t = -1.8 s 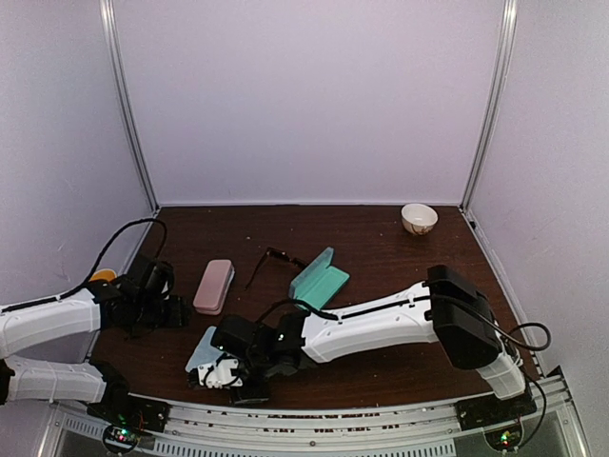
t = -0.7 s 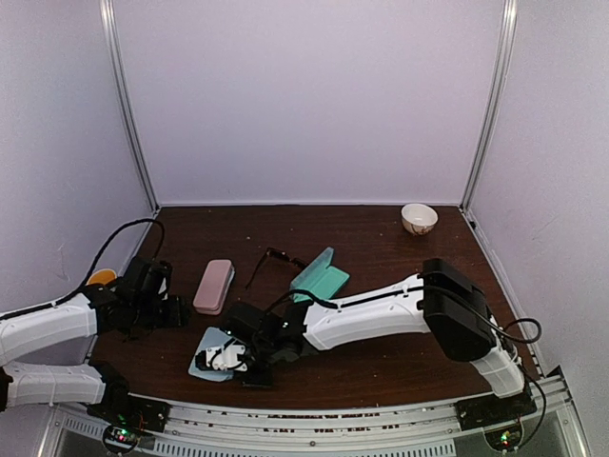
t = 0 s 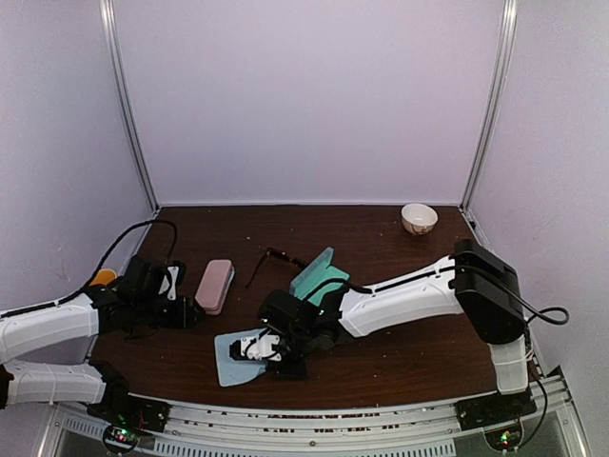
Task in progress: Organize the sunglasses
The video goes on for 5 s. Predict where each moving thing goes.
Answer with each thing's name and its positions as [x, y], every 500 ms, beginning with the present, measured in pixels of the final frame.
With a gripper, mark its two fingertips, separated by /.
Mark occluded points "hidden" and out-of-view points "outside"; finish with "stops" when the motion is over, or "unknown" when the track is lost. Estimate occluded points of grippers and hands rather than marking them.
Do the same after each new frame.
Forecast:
light blue cleaning cloth: [242, 356] [260, 357] [265, 358] [271, 358] [278, 357] [277, 357] [278, 356] [278, 356] [278, 356] [283, 353] [288, 350]
robot's left gripper: [188, 313]/[204, 313] [203, 319]/[217, 321] [233, 328]/[244, 337] [254, 352]/[260, 367] [259, 361]/[262, 376] [267, 372]/[268, 383] [270, 372]/[271, 387] [267, 376]/[270, 391] [270, 376]/[273, 389] [274, 371]/[277, 387] [276, 372]/[277, 377]
robot's right gripper: [269, 368]/[269, 367] [290, 369]/[290, 369] [294, 369]/[294, 368] [298, 368]/[298, 367] [306, 365]/[306, 364] [304, 364]/[305, 364] [304, 364]/[304, 363] [306, 362]/[306, 361] [308, 361]/[308, 361] [310, 359]/[311, 359] [316, 352]/[316, 351]

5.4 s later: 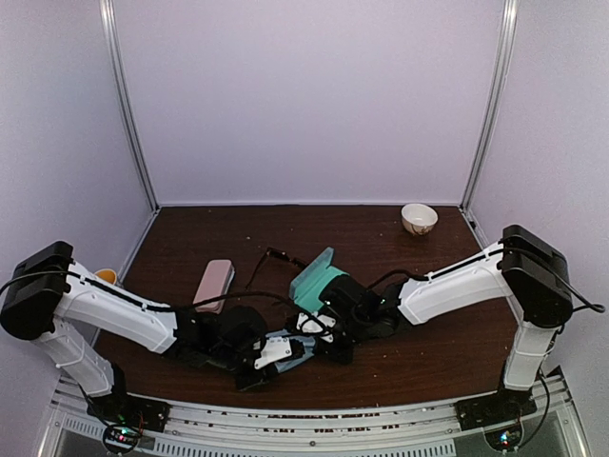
robot's left gripper: [276, 373]/[276, 373] [274, 371]/[274, 371] [272, 372]/[272, 372] [271, 366]/[271, 366] [269, 360]/[269, 360] [267, 359]/[267, 359] [266, 354]/[266, 354] [267, 352]/[267, 352] [271, 359]/[271, 359] [273, 362]/[273, 362] [273, 356]/[273, 356]
robot's right gripper: [316, 353]/[316, 352] [317, 362]/[317, 362] [319, 364]/[319, 363] [319, 357]/[319, 356] [317, 346]/[317, 346] [315, 343]/[315, 343] [313, 338]/[313, 338] [314, 339]/[314, 338] [322, 349]/[323, 348] [322, 347]/[322, 346] [320, 337]/[320, 337]

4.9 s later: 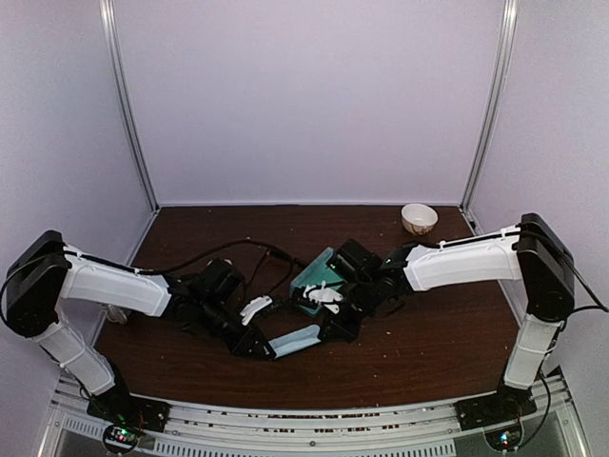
light blue cleaning cloth: [295, 341] [297, 344] [299, 346] [299, 343] [300, 340] [301, 340] [301, 339] [303, 347] [304, 356] stops
robot's left gripper: [273, 356]/[273, 356] [274, 358]/[274, 358] [278, 361]/[278, 361] [278, 358]/[278, 358] [277, 355]/[277, 355] [278, 351]/[278, 351] [276, 349]/[276, 349] [280, 350]/[280, 350] [278, 376]/[278, 376] [281, 368]/[281, 368] [277, 356]/[277, 356]
robot's right gripper: [320, 338]/[321, 337] [324, 346]/[324, 346] [326, 350]/[326, 350] [322, 335]/[322, 334] [321, 334]/[321, 333] [322, 332]/[322, 332] [322, 331]/[322, 331] [329, 342]/[329, 342] [328, 364]/[329, 364] [324, 352]/[325, 352] [324, 347]/[324, 347]

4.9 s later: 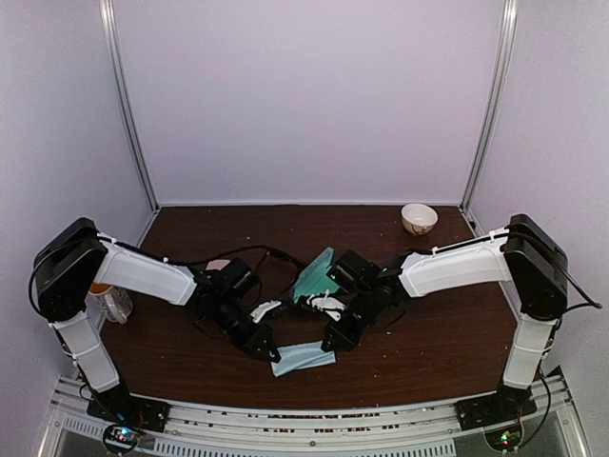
robot's left gripper: [278, 359]/[278, 359] [276, 355]/[276, 355] [276, 350]/[277, 350] [270, 319]/[276, 324] [237, 262]/[261, 285] [230, 281]/[251, 301] [248, 322]/[261, 343] [261, 345]/[266, 365] [263, 351]/[267, 367] [264, 352]/[267, 366] [264, 358]/[267, 369]
robot's right gripper: [324, 349]/[324, 348] [323, 345]/[323, 345] [322, 349]/[326, 344] [323, 341]/[342, 315] [343, 286]/[371, 258] [343, 294]/[368, 264] [338, 356]/[345, 318] [334, 381]/[331, 349] [333, 378]/[331, 354] [329, 365]/[328, 356] [328, 360]/[328, 359]

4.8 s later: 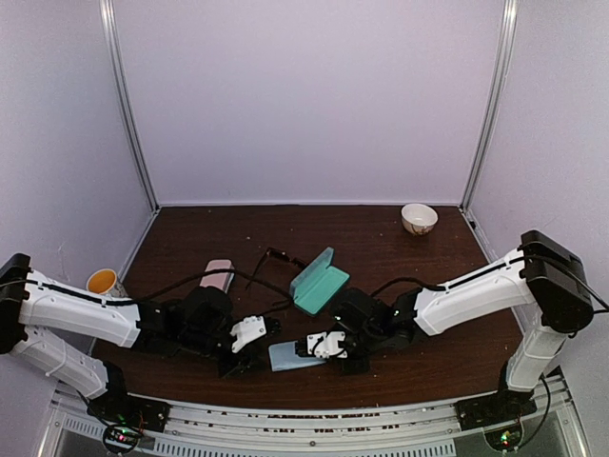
light blue cleaning cloth: [302, 353] [302, 353] [302, 353] [303, 353] [305, 353] [307, 353] [309, 351] [312, 349] stops
robot's left gripper: [264, 353]/[267, 365] [267, 363]/[268, 374] [272, 367]/[272, 378] [277, 367]/[277, 377] [280, 368]/[280, 369] [280, 365]/[280, 365] [287, 355]/[287, 355] [292, 348]/[292, 350] [292, 353]/[294, 369] [294, 364]/[295, 380] [294, 364]/[296, 380]
robot's right gripper: [328, 360]/[328, 359] [327, 360]/[327, 359] [327, 360]/[327, 359] [330, 360]/[330, 360] [334, 359]/[334, 359] [335, 358]/[335, 358] [337, 351]/[337, 350] [340, 345]/[340, 344] [340, 348]/[340, 347] stops

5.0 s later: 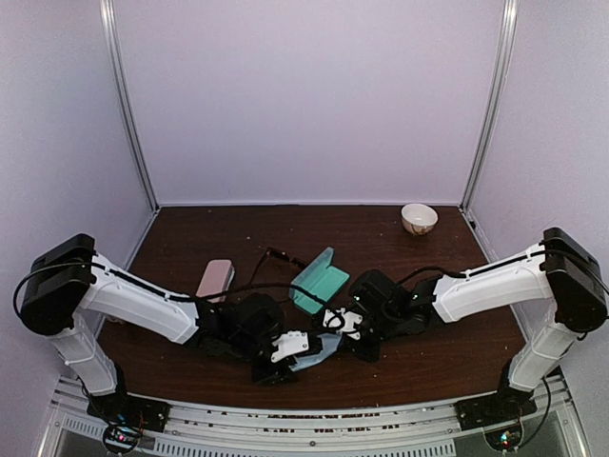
light blue cleaning cloth: [315, 349] [319, 349] [321, 348] [319, 346] [318, 345] [330, 331] [343, 319] [349, 309] [346, 301] [340, 295] [333, 292]
robot's left gripper: [294, 364]/[296, 380] [299, 365]/[300, 376] [304, 365]/[304, 365] [299, 361]/[299, 361] [292, 362]/[292, 362] [300, 345]/[300, 345] [323, 329]/[323, 329] [340, 321]/[340, 321] [334, 308]/[334, 308] [324, 302]/[324, 302] [315, 299]/[315, 299]
robot's right gripper: [339, 350]/[339, 349] [338, 351]/[338, 351] [339, 352]/[339, 352] [340, 352]/[341, 351] [346, 341]/[346, 340] [353, 326]/[353, 325] [360, 306]/[360, 306] [363, 287]/[363, 287] [357, 281]/[357, 280] [348, 275]/[348, 275] [340, 269]/[340, 269]

